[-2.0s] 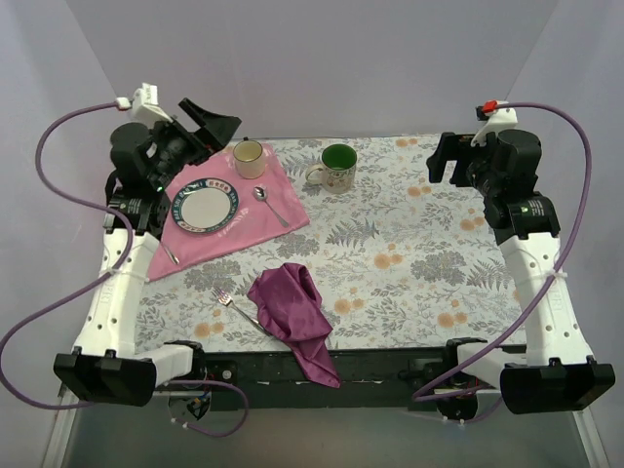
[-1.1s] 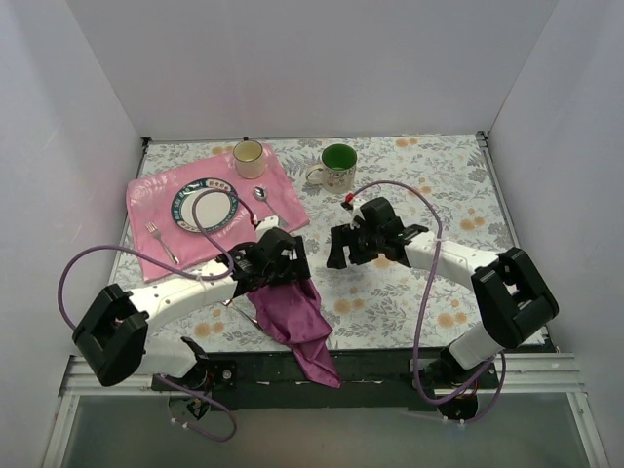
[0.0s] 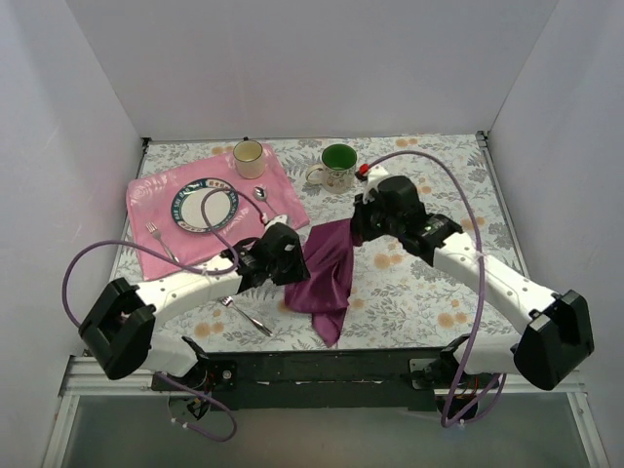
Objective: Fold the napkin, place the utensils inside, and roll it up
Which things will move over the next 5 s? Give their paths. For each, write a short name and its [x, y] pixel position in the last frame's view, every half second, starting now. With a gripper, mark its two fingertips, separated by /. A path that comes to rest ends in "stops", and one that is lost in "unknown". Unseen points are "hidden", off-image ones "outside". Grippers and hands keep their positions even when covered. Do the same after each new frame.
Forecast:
purple satin napkin: [325, 275] [385, 180] [371, 247] [374, 255] [374, 254] [373, 254] [373, 254] [374, 254] [377, 254] [373, 251] [370, 251]
robot's left gripper: [298, 275]/[308, 273] [351, 132]/[353, 132] [300, 239]/[326, 243] [284, 262]/[317, 258] [290, 263]/[319, 255] [297, 246]/[323, 241] [307, 245]/[340, 247] [395, 304]/[418, 326] [417, 307]/[442, 326] [383, 287]/[411, 303] [399, 301]/[425, 319]
robot's right gripper: [349, 225]/[349, 225] [431, 129]/[431, 129] [405, 230]/[441, 221] [402, 236]/[434, 240] [434, 240]/[454, 248] [430, 244]/[430, 244] [441, 235]/[467, 248] [470, 230]/[498, 247] [460, 241]/[487, 256] [437, 272]/[456, 284] [430, 276]/[433, 278]

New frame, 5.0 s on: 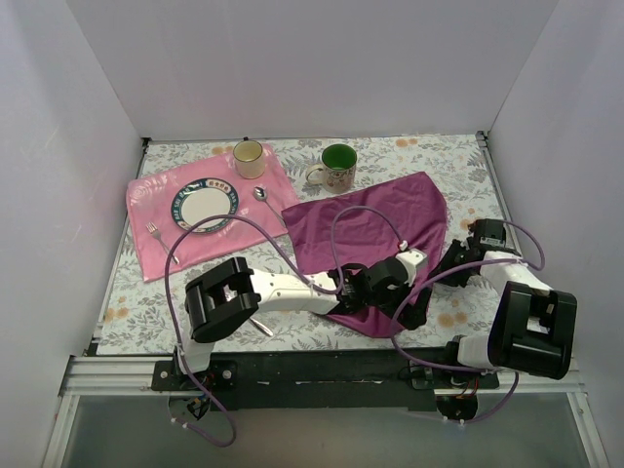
purple satin napkin: [371, 251] [354, 251] [354, 248] [355, 246] [351, 242] [351, 242] [351, 242] [352, 242] [359, 245] [378, 255] [387, 260]
robot's left gripper: [399, 301]/[426, 319] [367, 263]/[398, 273] [359, 263]/[385, 269] [366, 278]/[392, 287] [317, 254]/[346, 254] [329, 260]/[357, 264] [350, 272]/[373, 279] [346, 267]/[370, 273] [344, 256]/[370, 262] [344, 264]/[368, 270] [338, 255]/[365, 259]
robot's right gripper: [430, 275]/[433, 278] [379, 234]/[380, 235] [381, 232]/[397, 237] [387, 273]/[405, 280] [350, 269]/[353, 270] [364, 255]/[383, 258] [376, 275]/[384, 278] [378, 276]/[378, 276] [412, 263]/[412, 263] [473, 280]/[475, 282] [445, 241]/[471, 253]

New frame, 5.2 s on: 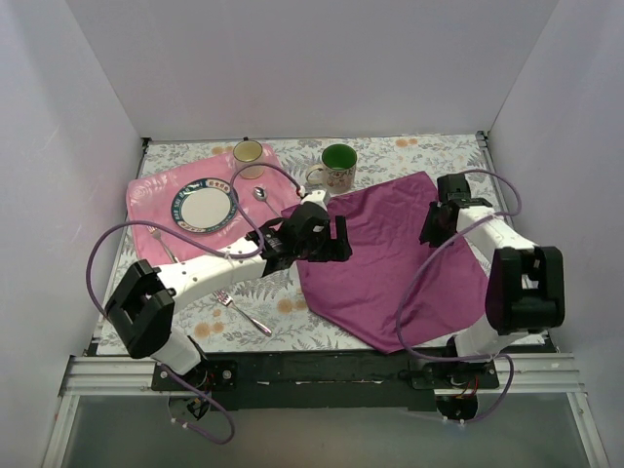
purple satin napkin: [387, 260] [395, 258] [412, 257] [412, 257] [413, 257] [420, 247] [422, 244] [422, 244] [422, 244] [420, 247] [416, 256]
robot's left gripper: [323, 250]/[350, 250] [327, 255]/[353, 255] [346, 243]/[372, 242] [303, 212]/[334, 205] [280, 239]/[310, 229] [287, 238]/[317, 229] [295, 239]/[324, 231] [297, 240]/[325, 232] stops
robot's right gripper: [423, 241]/[430, 244] [435, 239]/[442, 243] [447, 238]/[462, 246] [367, 279]/[395, 273] [373, 327]/[388, 318] [401, 277]/[405, 276] [383, 285]/[399, 281] [372, 282]/[386, 277] [378, 273]/[380, 272] [375, 285]/[375, 285] [354, 306]/[354, 306]

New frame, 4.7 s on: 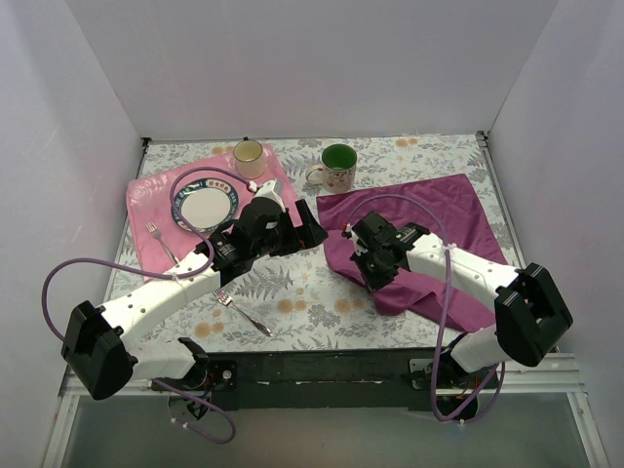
purple satin napkin: [419, 250] [414, 260] [409, 267] stops
robot's left gripper: [297, 241]/[327, 233] [298, 243]/[328, 236] [302, 252]/[332, 246] [330, 248]/[353, 243] [327, 236]/[349, 230] [326, 234]/[351, 228] [279, 204]/[306, 194] [261, 235]/[290, 222] stops
robot's right gripper: [368, 291]/[368, 291] [349, 314]/[349, 314] [344, 278]/[362, 276] [416, 238]/[427, 241] [423, 247]/[434, 251] [418, 245]/[440, 251] [354, 320]/[374, 307] [341, 358]/[352, 337] [335, 352]/[338, 346] [329, 354]/[333, 343] [331, 347]/[331, 345]

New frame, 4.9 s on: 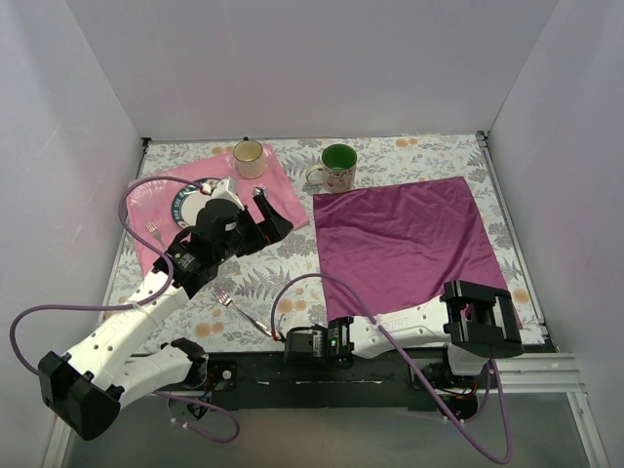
purple satin napkin: [409, 265] [409, 263] [417, 254] [424, 243] [431, 236] [433, 233] [435, 231] stops
robot's left gripper: [262, 236]/[291, 223] [263, 236]/[292, 223] [278, 240]/[307, 228] [287, 237]/[316, 227] [287, 234]/[317, 226] [287, 229]/[317, 221] stops
robot's right gripper: [330, 350]/[332, 343] [334, 335]/[334, 335] [388, 261]/[388, 261] [421, 216]/[421, 216] [441, 189]/[441, 189] [440, 178]/[440, 178] [452, 173]/[452, 173] stops

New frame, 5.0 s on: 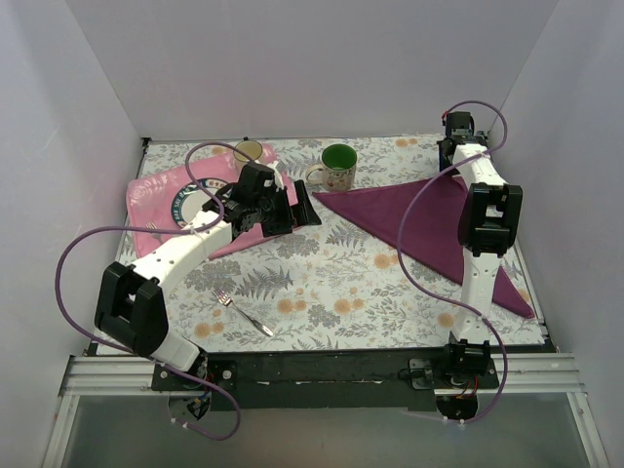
robot's left gripper: [291, 230]/[320, 221] [314, 219]/[337, 212] [353, 215]/[372, 210] [359, 214]/[378, 210] [361, 216]/[380, 211] [358, 221]/[377, 216] [358, 221]/[378, 215] [357, 216]/[377, 210] [354, 213]/[375, 206] [357, 211]/[374, 206] [353, 216]/[367, 213]
robot's right gripper: [452, 174]/[452, 174] [452, 196]/[477, 201] [486, 252]/[495, 258] [499, 296]/[504, 301] [520, 304]/[524, 310] [514, 311]/[517, 316] [524, 316]/[526, 321] [522, 307]/[525, 312] [520, 317]/[520, 318] [487, 271]/[488, 272] [501, 290]/[502, 291]

